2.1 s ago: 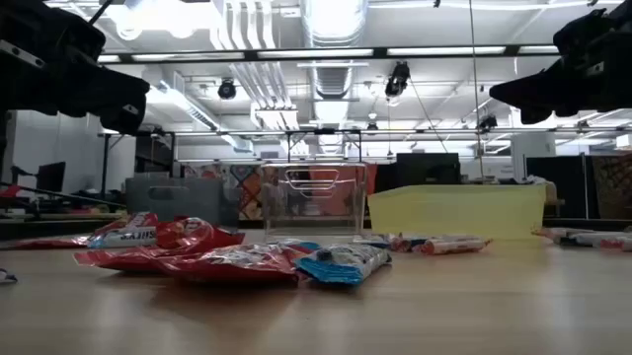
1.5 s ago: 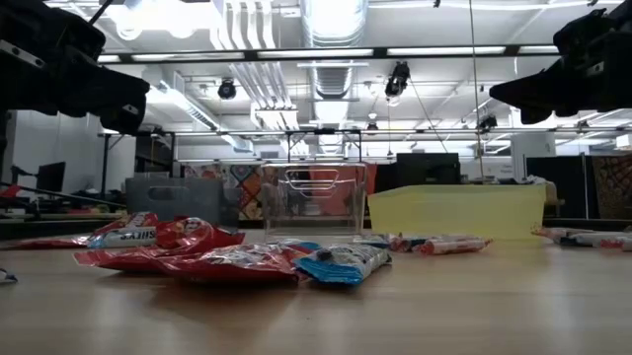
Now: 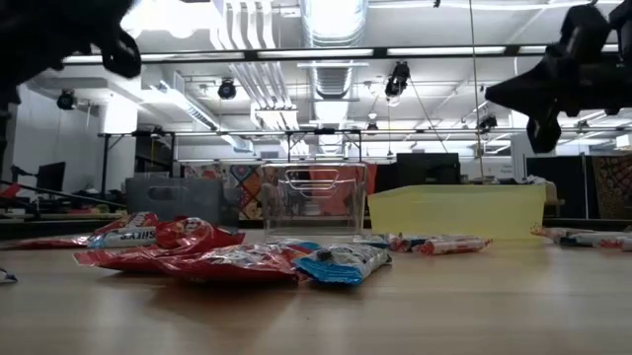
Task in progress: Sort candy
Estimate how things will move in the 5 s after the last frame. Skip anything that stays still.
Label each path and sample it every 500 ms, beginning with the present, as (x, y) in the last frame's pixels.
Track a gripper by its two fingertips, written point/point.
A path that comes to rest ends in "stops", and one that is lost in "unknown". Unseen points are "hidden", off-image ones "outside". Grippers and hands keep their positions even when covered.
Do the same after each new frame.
red candy packet: (44, 243) (44, 243) (44, 243) (44, 243) (44, 243) (41, 241) (37, 240) (74, 151) (176, 87) (193, 153) hidden
robot's left gripper: outside outside (90, 129)/(90, 129) (40, 177)/(40, 177) (59, 215)/(38, 215) (46, 241)/(29, 250) (12, 243)/(11, 243) (61, 147)/(61, 147) (172, 94)/(172, 94) (186, 158)/(186, 158) (181, 193)/(180, 194)
robot's right gripper: (484, 110)/(483, 113) (476, 93)/(476, 96) (475, 86)/(475, 89) (476, 84)/(475, 89) (479, 77)/(476, 92) (480, 77)/(476, 92) (481, 76)/(477, 91) (481, 76)/(477, 90) (482, 50)/(477, 66) (461, 53)/(461, 67) (447, 58)/(450, 72)

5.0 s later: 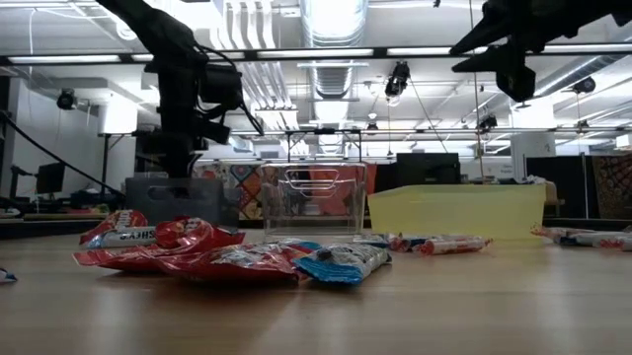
Smarties candy roll: (608, 241) (608, 241) (608, 241) (608, 241) (614, 241) (620, 242) (610, 239) (520, 149) (411, 93) (398, 139) (405, 184)
robot's left gripper: (181, 193)/(180, 194) (185, 176)/(184, 177) (222, 82)/(220, 77) (238, 4)/outside (231, 21)/(225, 12) (231, 20)/(225, 11) (232, 20)/(225, 12) (232, 20)/(225, 12) (231, 21)/(225, 13) (226, 33)/(219, 25) (225, 34)/(219, 26)
robot's right gripper: (447, 58)/(450, 72) (444, 80)/(447, 92) (504, 125)/(507, 135) (608, 180)/(603, 183) outside/(630, 217) outside outside (509, 144)/(508, 144) (380, 72)/(380, 72) (403, 140)/(403, 140) (407, 203)/(407, 203)

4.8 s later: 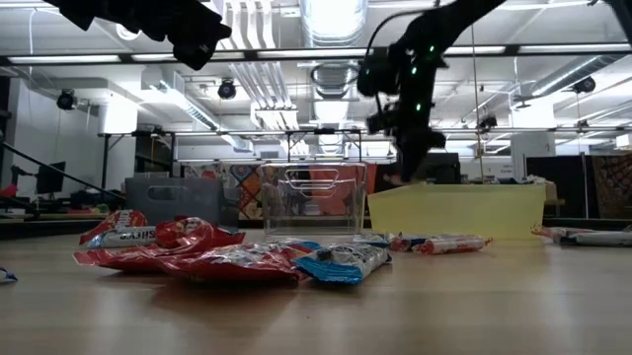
white and blue Hershey's bar: (278, 248) (278, 248) (278, 248) (278, 248) (278, 248) (278, 248) (278, 248) (280, 248) (284, 248) (276, 232) (266, 173)
flat red candy packet: (153, 256) (153, 256) (153, 256) (153, 256) (153, 256) (153, 256) (153, 256) (164, 249) (185, 251) (182, 256) (180, 256)
robot's left gripper: (226, 33)/(219, 25) (225, 34)/(219, 26) (226, 38)/(220, 30) (214, 65)/(205, 50) (171, 55)/(157, 42) (218, 95)/(177, 75) (269, 193)/(237, 194) (279, 236)/(251, 243) (269, 248)/(255, 253) (263, 216)/(256, 217) (250, 156)/(250, 156)
robot's right gripper: (404, 183)/(404, 183) (400, 211)/(400, 211) (397, 209)/(395, 206) (402, 162)/(403, 165) (428, 75)/(428, 88) (528, 31)/(517, 60) (522, 35)/(512, 65) (515, 41)/(507, 68) (515, 41)/(506, 69) (515, 42)/(506, 69) (509, 45)/(501, 71)

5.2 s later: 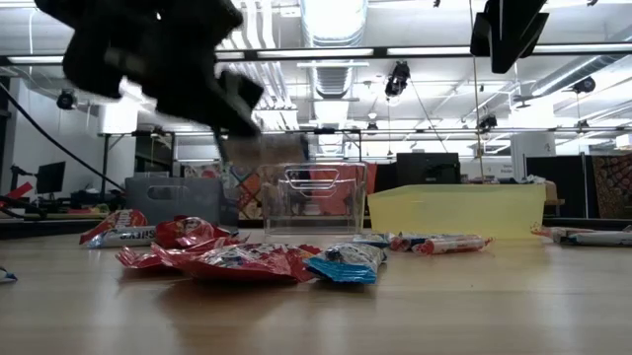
white and blue Hershey's bar: (262, 150) (285, 108) (300, 214) (305, 223) stops
robot's left gripper: (254, 124)/(254, 124) (282, 100)/(282, 100) (302, 152)/(302, 152) (309, 140)/(309, 140) (282, 52)/(282, 52) (239, 33)/(239, 33) (238, 39)/(238, 39) stops
robot's right gripper: (508, 45)/(500, 71) (502, 49)/(494, 73) (471, 69)/(467, 87) (471, 70)/(466, 88) (399, 88)/(401, 94) (332, 107)/(332, 108) (317, 155)/(317, 155) (309, 192)/(309, 192) (309, 207)/(309, 207) (307, 215)/(307, 215) (306, 224)/(306, 224)

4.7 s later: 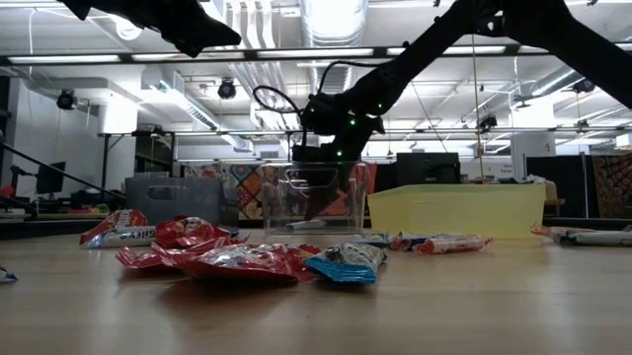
red candy packet: (192, 235) (192, 235) (192, 235) (192, 235) (192, 235) (192, 227) (192, 214) (192, 201) (191, 158) (190, 137) (192, 162)
robot's left gripper: (237, 41)/(237, 41) (237, 41)/(237, 41) (233, 52)/(233, 52) (189, 101)/(189, 101) (184, 169)/(163, 165) (193, 218)/(178, 223) (185, 234)/(181, 237) (178, 224)/(178, 224) (190, 124)/(190, 124) (184, 139)/(184, 139) (188, 181)/(188, 181)
robot's right gripper: (307, 219)/(308, 219) (299, 216)/(299, 216) (311, 173)/(312, 174) (350, 89)/(350, 90) (390, 49)/(390, 50) (412, 60)/(412, 61) (419, 74)/(419, 75) (420, 77)/(420, 78) (420, 76)/(420, 77) (417, 74)/(417, 75) (420, 80)/(420, 81)

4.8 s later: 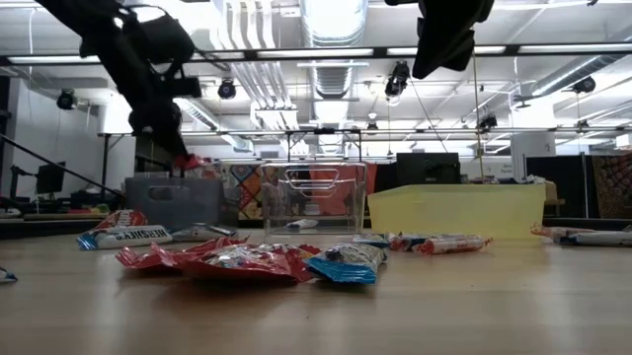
robot's left gripper: (185, 164)/(185, 164) (204, 191)/(204, 191) (204, 191)/(205, 193) (217, 142)/(217, 138) (231, 59)/(227, 52) (212, 34)/(205, 25) (212, 35)/(205, 27) (216, 39)/(210, 32) stops
robot's right gripper: (418, 76)/(418, 77) (423, 84)/(422, 85) (423, 84)/(422, 85) (437, 81)/(437, 82) (526, 118)/(526, 119) outside outside outside outside outside outside

